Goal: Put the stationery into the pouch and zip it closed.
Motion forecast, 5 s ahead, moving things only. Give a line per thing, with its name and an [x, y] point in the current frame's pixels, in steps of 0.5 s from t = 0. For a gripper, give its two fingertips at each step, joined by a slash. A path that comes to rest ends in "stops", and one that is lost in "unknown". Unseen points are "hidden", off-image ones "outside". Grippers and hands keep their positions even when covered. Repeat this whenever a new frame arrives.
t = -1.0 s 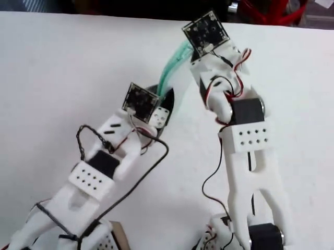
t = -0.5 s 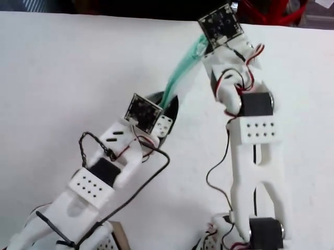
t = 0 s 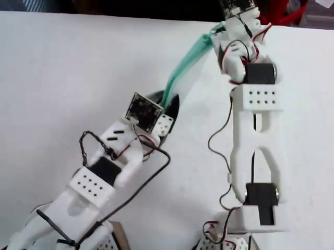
translucent pouch with teal zipper: [180, 83] [179, 81] [180, 83] [173, 81] [160, 76] [171, 89] [181, 103] [185, 123] stops
left gripper: [168, 91]/[178, 94] [169, 89]/[178, 92] [170, 92]/[179, 95] [162, 87]/[171, 90] [154, 72]/[162, 77] [176, 88]/[185, 97] [198, 104]/[208, 116] [202, 106]/[218, 128] [121, 66]/[135, 71] [49, 54]/[64, 56] [44, 90]/[76, 91]
right gripper: [217, 37]/[221, 36] [220, 33]/[224, 31] [269, 56]/[286, 58] [288, 90]/[305, 94] [275, 121]/[283, 123] [276, 125]/[282, 127] [277, 129]/[282, 131] [278, 132]/[283, 133] [278, 132]/[283, 133] [236, 89]/[241, 89] [244, 126]/[249, 125]

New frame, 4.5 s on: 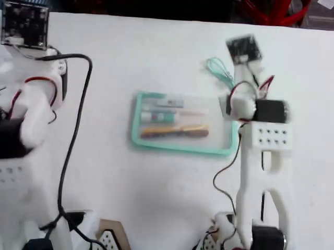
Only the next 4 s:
left gripper: [49, 54]/[64, 56] [44, 90]/[76, 91] [40, 126]/[88, 126] [67, 114]/[108, 115] [82, 120]/[94, 120] [93, 152]/[99, 153] [98, 167]/[103, 169] stops
right gripper: [236, 89]/[241, 89] [244, 126]/[249, 125] [252, 162]/[257, 161] [234, 126]/[239, 126] [218, 126]/[223, 126] [217, 155]/[222, 155] [225, 169]/[229, 169] [229, 170]/[234, 170] [229, 170]/[234, 170]

